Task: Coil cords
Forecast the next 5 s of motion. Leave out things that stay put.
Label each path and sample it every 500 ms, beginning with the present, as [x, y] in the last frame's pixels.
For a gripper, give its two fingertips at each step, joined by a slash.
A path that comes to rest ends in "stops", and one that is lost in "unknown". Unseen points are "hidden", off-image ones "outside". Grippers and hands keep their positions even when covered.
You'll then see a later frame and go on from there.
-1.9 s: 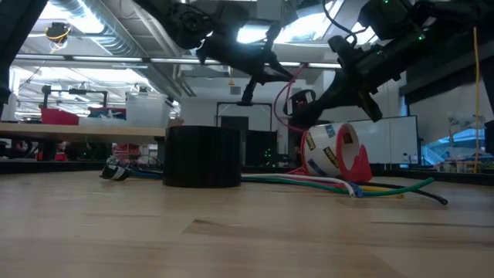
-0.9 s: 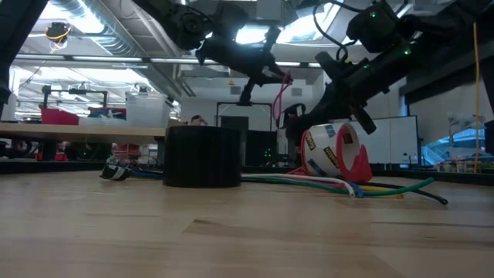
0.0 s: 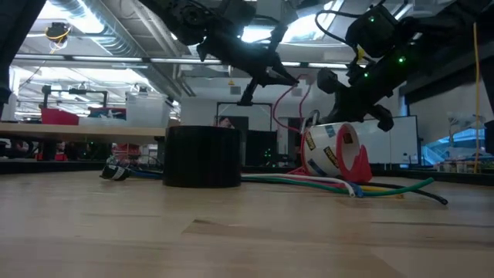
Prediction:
red cord: [292, 127] [292, 125] [291, 123] [289, 122] [291, 121] [289, 122] [278, 124] [272, 133] [261, 141] [261, 144] [270, 142]
small black spool: [314, 126] [301, 112] [292, 103] [289, 95] [286, 89] [287, 88] [297, 89] [310, 99] [307, 101] [296, 109] [296, 109]
robot's left gripper: [299, 84]/[300, 84] [310, 80]/[310, 80] [308, 85]/[308, 85] [297, 104]/[297, 104] [310, 76]/[310, 76] [305, 80]/[305, 80] [278, 98]/[278, 98] [261, 122]/[261, 122] [262, 119]/[262, 119] [267, 115]/[267, 115] [264, 118]/[268, 115]
robot's right gripper: [326, 123]/[326, 124] [309, 106]/[310, 106] [303, 103]/[304, 103] [298, 91]/[298, 91] [297, 92]/[297, 93] [296, 91]/[296, 92] [304, 89]/[304, 89] [323, 96]/[323, 96] [321, 103]/[321, 103] [309, 114]/[309, 115] [308, 115]/[309, 115]

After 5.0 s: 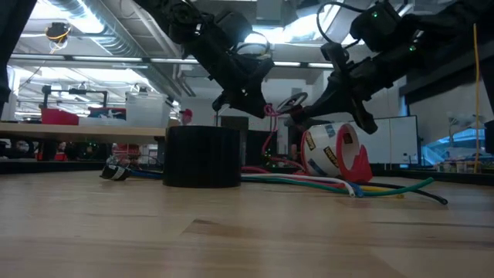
red cord: [270, 142] [272, 143] [274, 143] [274, 137] [274, 133] [274, 133] [275, 133] [275, 131] [276, 125] [277, 120] [275, 119]
small black spool: [296, 109] [295, 104] [295, 95] [297, 71] [298, 55] [298, 51] [298, 49] [298, 46] [297, 36] [297, 23] [297, 21]
robot's left gripper: [264, 118]/[268, 115] [222, 137]/[226, 138] [234, 139]/[236, 139] [239, 158]/[241, 157] [264, 144]/[264, 143] [263, 145]/[264, 144] [261, 147]/[263, 145] [260, 148]/[265, 146] [263, 143]/[268, 144] [268, 138]/[272, 139] [267, 142]/[268, 142]
robot's right gripper: [308, 115]/[309, 115] [308, 112]/[308, 113] [309, 99]/[309, 100] [314, 76]/[314, 77] [311, 62]/[311, 62] [311, 61]/[311, 61] [309, 57]/[309, 57] [309, 55]/[309, 55] [308, 45]/[308, 45] [307, 35]/[307, 35] [307, 31]/[307, 32]

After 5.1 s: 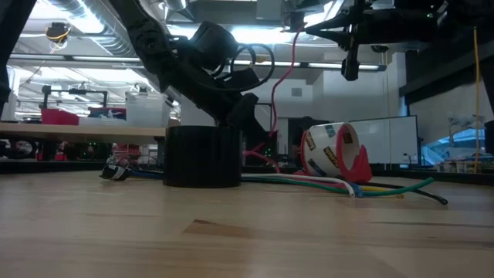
red cord: [275, 119] [266, 119] [255, 127] [257, 135] [256, 137] [255, 135] [258, 134] [257, 130] [256, 127] [257, 126] [259, 124]
small black spool: [297, 20] [297, 27] [305, 83] [309, 108] [310, 116] [311, 118] [305, 129] [296, 131] [292, 133] [292, 130] [290, 123]
robot's left gripper: [267, 142]/[268, 142] [255, 153]/[255, 153] [247, 146]/[247, 146] [246, 141]/[246, 141] [245, 134]/[245, 134] [249, 122]/[249, 122] [254, 111]/[254, 111] [262, 100]/[262, 100] [270, 93]/[270, 93] [257, 99]/[257, 99] [268, 84]/[268, 84]
robot's right gripper: [307, 31]/[307, 32] [308, 36]/[308, 37] [321, 88]/[321, 89] [326, 113]/[327, 114] [323, 117]/[323, 117] [331, 124]/[332, 124] [325, 131]/[325, 132] [308, 136]/[308, 136] [307, 131]/[307, 131] [310, 132]/[310, 132] [305, 124]/[305, 124]

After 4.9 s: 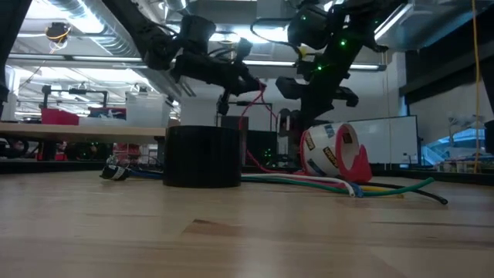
red cord: [258, 126] [262, 116] [266, 113] [262, 108] [257, 104] [246, 106] [235, 111] stops
small black spool: [289, 124] [296, 123] [287, 117] [288, 113] [287, 109] [281, 107] [271, 100] [262, 93] [252, 88] [246, 89] [246, 85]
robot's left gripper: [267, 87]/[267, 87] [271, 73]/[271, 73] [282, 63]/[282, 63] [286, 59]/[286, 59] [275, 51]/[275, 51] [266, 72]/[266, 72] [257, 89]/[257, 89] [263, 76]/[263, 76] [264, 71]/[264, 71] [268, 69]/[268, 69] [255, 93]/[255, 93]
robot's right gripper: [302, 124]/[302, 124] [309, 124]/[309, 124] [299, 120]/[299, 120] [300, 120]/[300, 120] [299, 113]/[300, 113] [293, 112]/[294, 112] [280, 103]/[280, 103] [273, 99]/[273, 99] [265, 96]/[265, 96] [261, 93]/[261, 93] [261, 90]/[261, 90]

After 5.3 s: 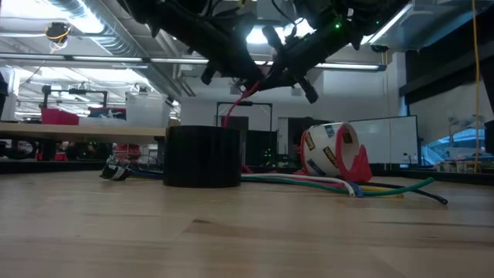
red cord: [233, 113] [235, 112] [236, 112] [238, 112] [240, 112] [242, 111] [248, 109] [239, 113] [239, 112] [239, 110] [239, 107]
small black spool: [245, 83] [243, 83] [242, 82] [242, 82] [242, 82] [242, 80] [243, 80] [247, 91] [254, 97] [257, 101] [253, 96]
robot's left gripper: [263, 78]/[263, 78] [264, 75]/[264, 75] [266, 75]/[266, 75] [268, 74]/[268, 74] [272, 70]/[272, 70] [272, 69]/[272, 69] [276, 60]/[276, 60] [262, 77]/[262, 77] [257, 76]/[257, 76] [262, 66]/[262, 66] [260, 71]/[260, 71]
robot's right gripper: [258, 88]/[258, 88] [255, 86]/[256, 86] [255, 87]/[255, 87] [256, 87]/[257, 87] [257, 87]/[257, 87] [255, 84]/[255, 85] [254, 84]/[254, 84] [262, 95]/[262, 96] [272, 107]/[272, 107] [272, 107]/[273, 107] [268, 102]/[268, 103]

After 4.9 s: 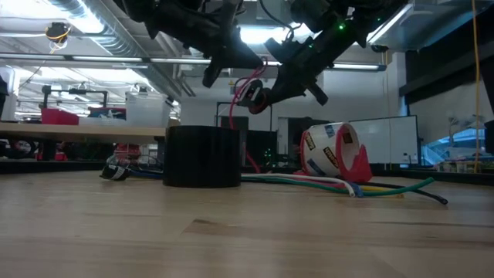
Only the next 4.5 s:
red cord: [239, 107] [237, 108] [238, 108] [240, 108] [241, 106] [241, 105] [240, 106] [240, 108] [248, 107] [255, 111]
small black spool: [253, 96] [252, 96] [254, 97] [253, 97] [249, 92] [248, 89] [250, 91] [261, 97] [285, 93] [290, 104]
robot's left gripper: [262, 68]/[262, 68] [260, 71]/[260, 71] [261, 69]/[261, 69] [261, 67]/[261, 67] [262, 65]/[262, 65] [263, 66]/[263, 66] [264, 63]/[264, 63] [259, 71]/[259, 71] [263, 67]/[263, 67] [273, 76]/[273, 76]
robot's right gripper: [268, 102]/[268, 103] [266, 101]/[266, 102] [268, 103]/[268, 104] [268, 104]/[269, 104] [258, 92]/[259, 92] [261, 93]/[261, 93] [261, 94]/[262, 95] [273, 103]/[274, 103] [306, 97]/[306, 98] [310, 112]/[310, 112]

